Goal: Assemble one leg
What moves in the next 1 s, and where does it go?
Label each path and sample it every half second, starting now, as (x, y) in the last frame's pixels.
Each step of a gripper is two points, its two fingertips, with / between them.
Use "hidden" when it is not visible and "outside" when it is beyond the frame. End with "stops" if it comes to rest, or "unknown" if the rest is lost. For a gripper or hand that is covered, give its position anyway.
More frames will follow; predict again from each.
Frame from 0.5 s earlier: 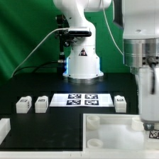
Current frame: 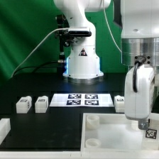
robot gripper: (143, 129)/(149, 117) (145, 124)/(145, 112) (148, 117)/(145, 105)

